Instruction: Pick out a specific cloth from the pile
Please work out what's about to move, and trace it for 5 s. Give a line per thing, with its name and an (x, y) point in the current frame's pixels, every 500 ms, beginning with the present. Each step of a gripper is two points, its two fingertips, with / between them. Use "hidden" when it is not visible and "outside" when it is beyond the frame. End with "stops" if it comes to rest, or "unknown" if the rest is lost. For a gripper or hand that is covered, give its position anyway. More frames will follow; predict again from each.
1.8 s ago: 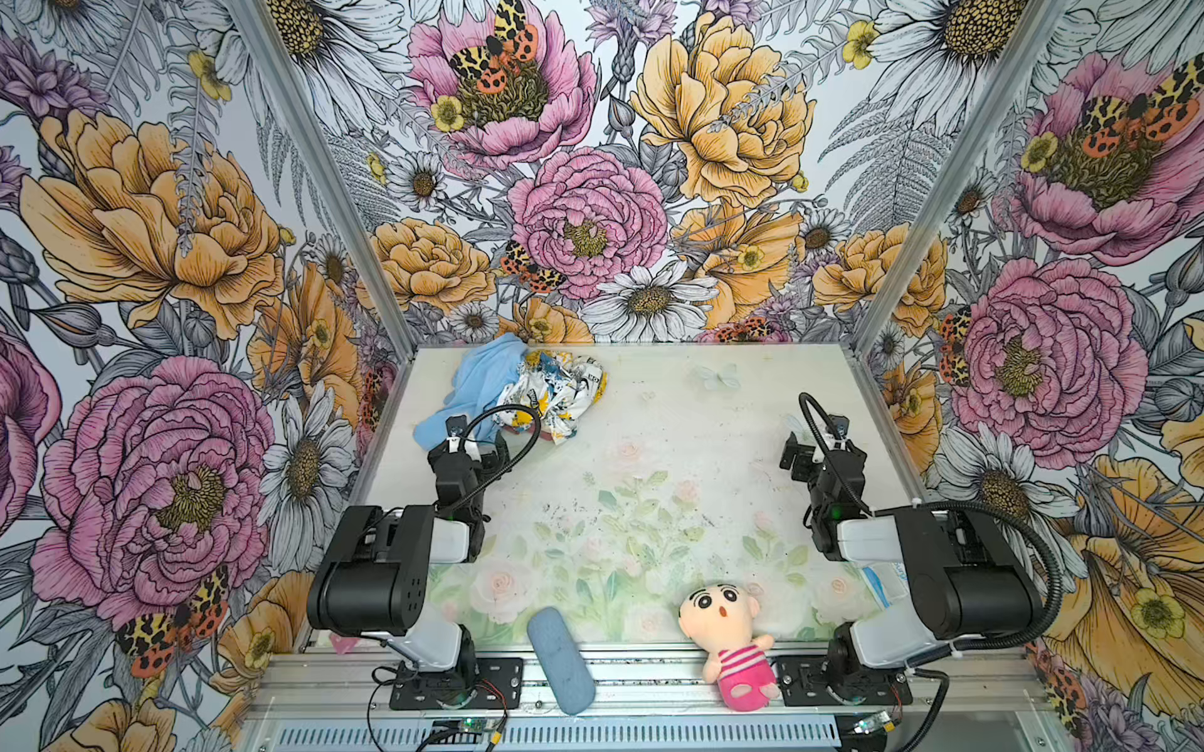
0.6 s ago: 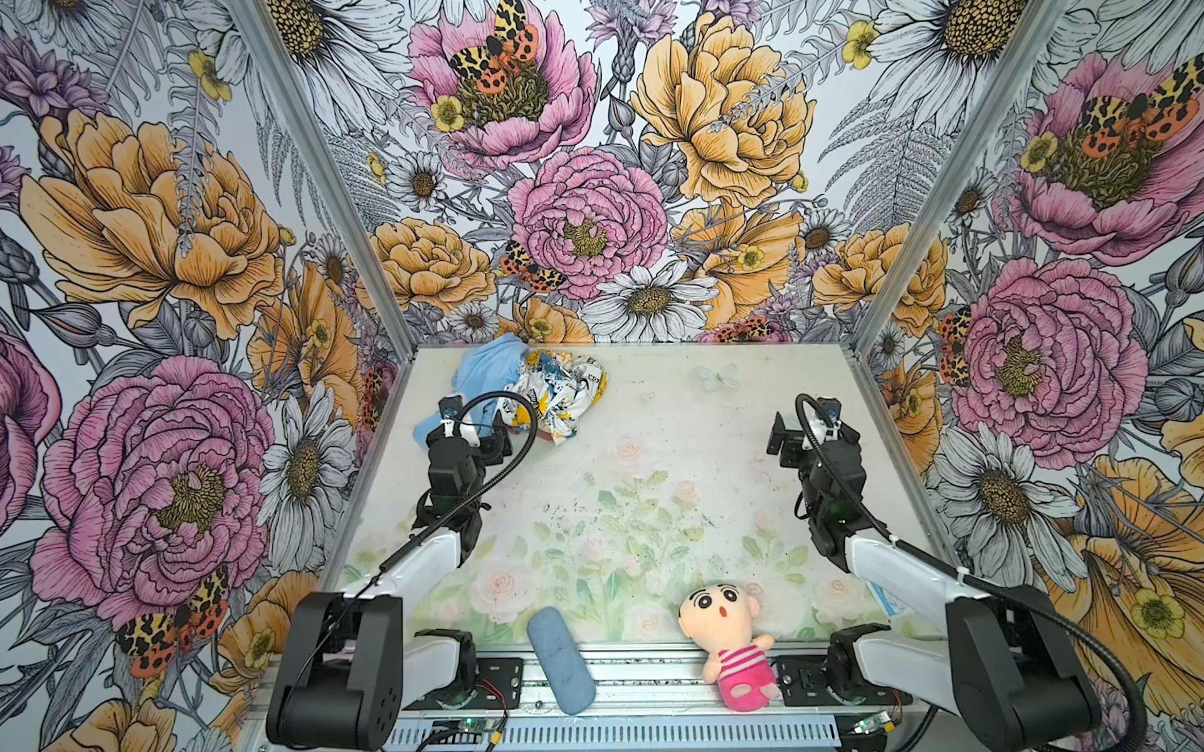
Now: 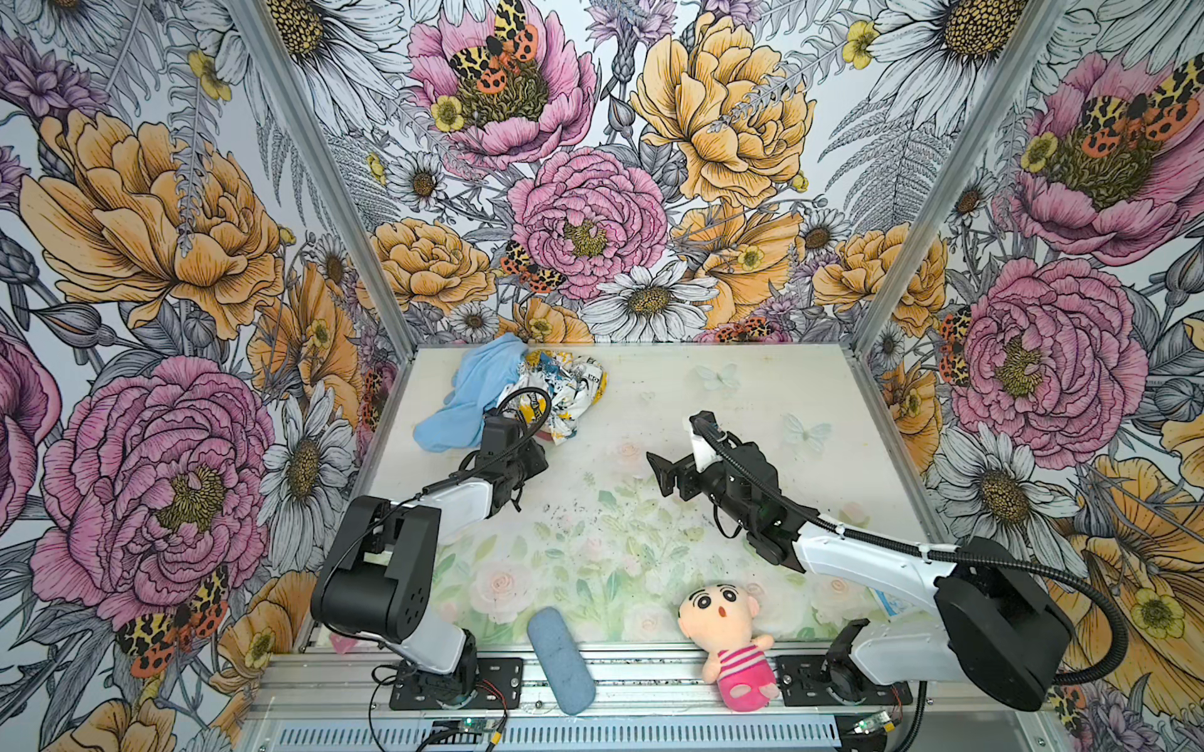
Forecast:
maroon cloth: hidden hidden hidden hidden (530, 415) (530, 415) hidden hidden hidden hidden (510, 392)
left gripper: (508, 434)/(544, 444) (517, 432)/(553, 442) (517, 428)/(552, 436) (519, 422)/(547, 429) (523, 416)/(536, 420) (505, 341)/(514, 345) (509, 378)/(532, 385) (516, 423)/(551, 434) (519, 422)/(550, 431) (518, 403)/(538, 409) (510, 327)/(520, 328)

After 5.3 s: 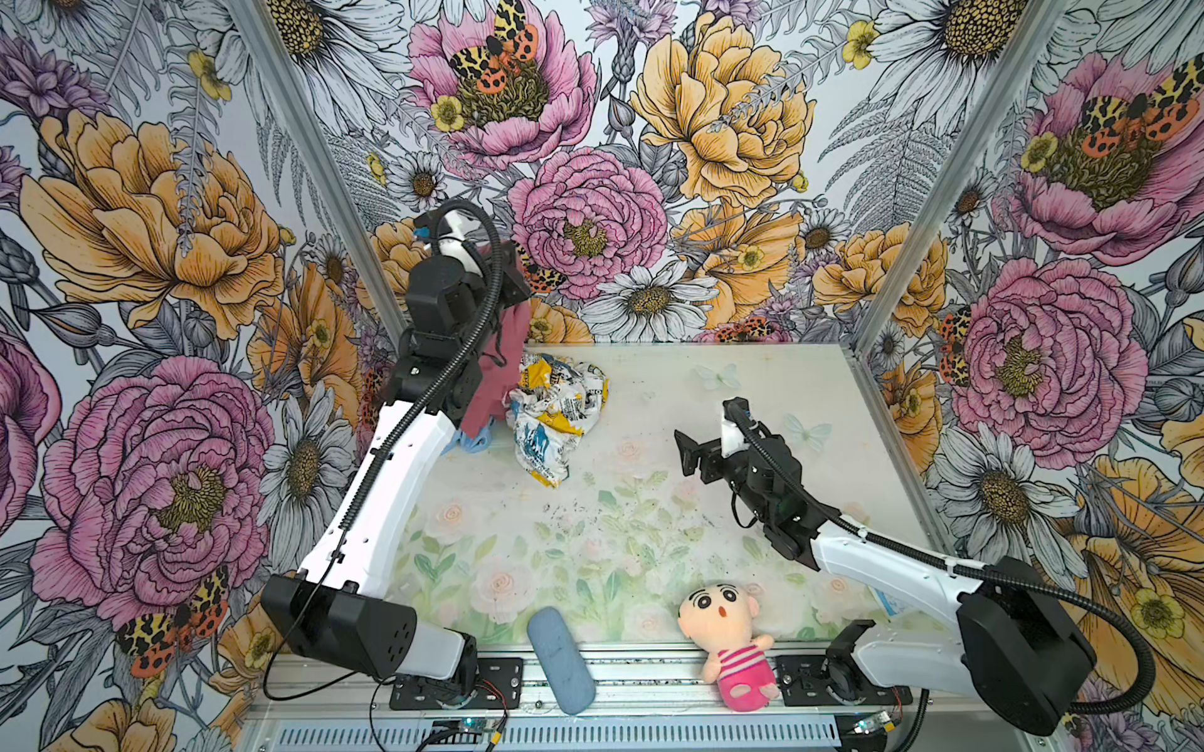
maroon cloth: (493, 361) (697, 372) (755, 418) (743, 425) (743, 425) (743, 425) (748, 413) (757, 394) (762, 399) (770, 402) (785, 412)
left gripper: (504, 252)/(515, 250) (699, 285)/(708, 287) (702, 357)/(717, 371) (651, 387)/(671, 404) (605, 405)/(626, 420) (602, 404)/(623, 418) (600, 399)/(621, 412) stops
right gripper: (674, 429)/(722, 415) (789, 426)/(842, 428) (798, 424)/(843, 421) (749, 413)/(778, 406) (692, 408)/(708, 403) (690, 411)/(698, 408) (731, 345)/(738, 341) (765, 306)/(773, 302) (746, 314)/(754, 310) (755, 322)/(763, 318) (815, 353)/(831, 350)

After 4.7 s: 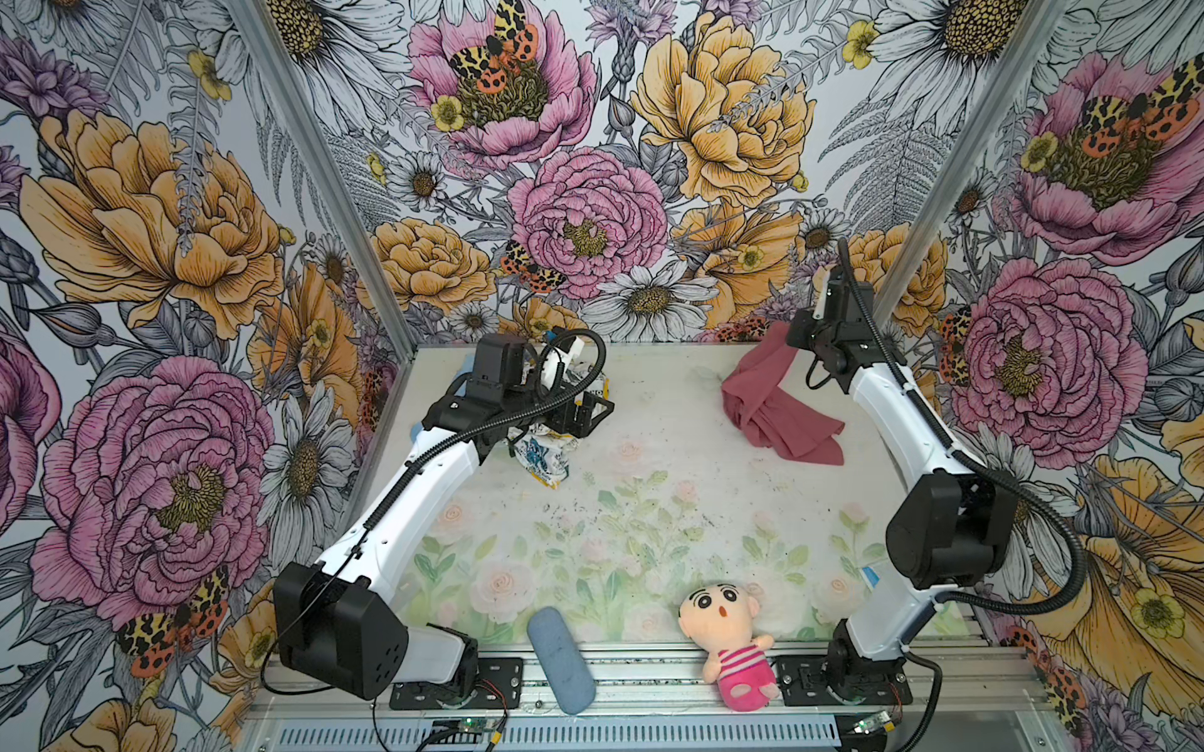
maroon cloth: (777, 402) (790, 419) (788, 425) (788, 427) (788, 429) (794, 428) (800, 424) (783, 364) (804, 357) (808, 376) (807, 386)
right gripper: (790, 325)/(798, 321) (831, 372)/(854, 368) (783, 399)/(807, 397) (768, 406)/(796, 404) (749, 411)/(777, 408) (752, 416)/(779, 411) (771, 415)/(787, 410) (780, 356)/(790, 352) (808, 346)/(817, 343) (804, 366)/(813, 362) (797, 379)/(808, 375)

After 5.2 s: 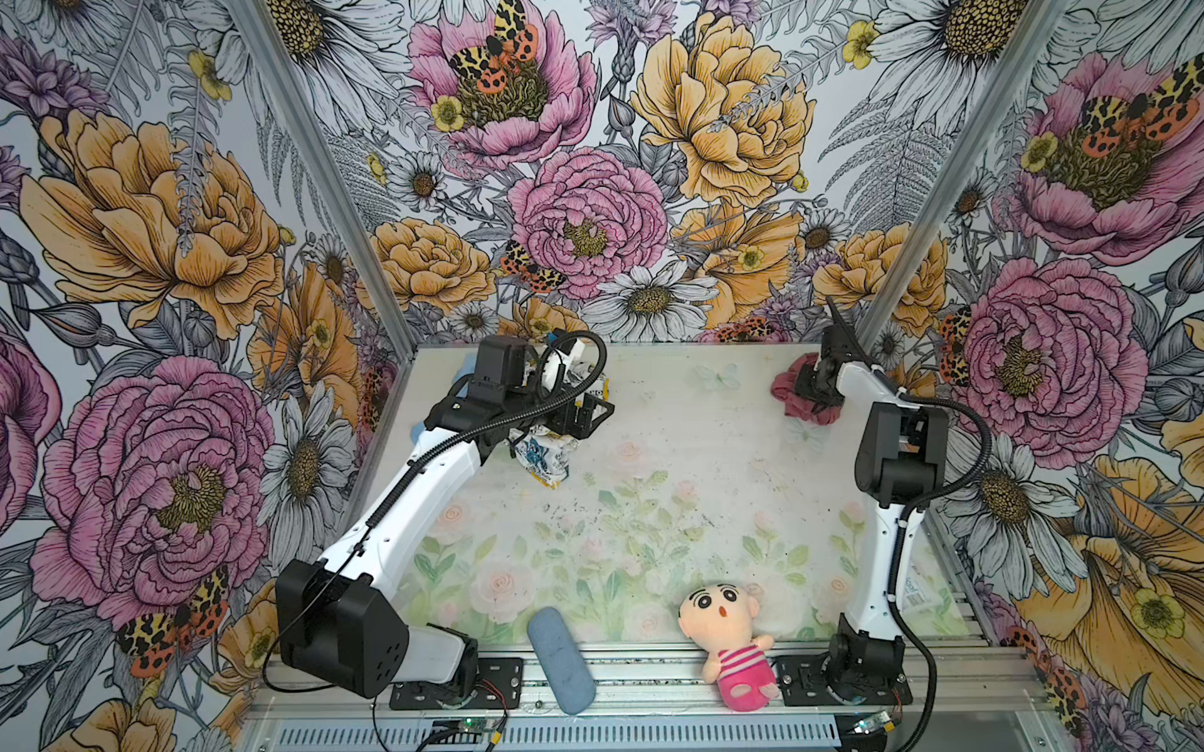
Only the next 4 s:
left gripper: (595, 395)/(615, 408) (595, 395)/(615, 408) (595, 395)/(615, 408) (591, 389)/(611, 402) (538, 396)/(573, 409) (462, 442)/(513, 439) (448, 451)/(503, 445) (444, 441)/(498, 437) (442, 438)/(497, 434)
right gripper: (796, 382)/(807, 378) (798, 372)/(816, 368) (800, 367)/(826, 363) (809, 340)/(843, 338) (825, 395)/(873, 399) (820, 454)/(873, 458) (810, 465)/(862, 466) (798, 445)/(850, 445) (788, 428)/(839, 428)

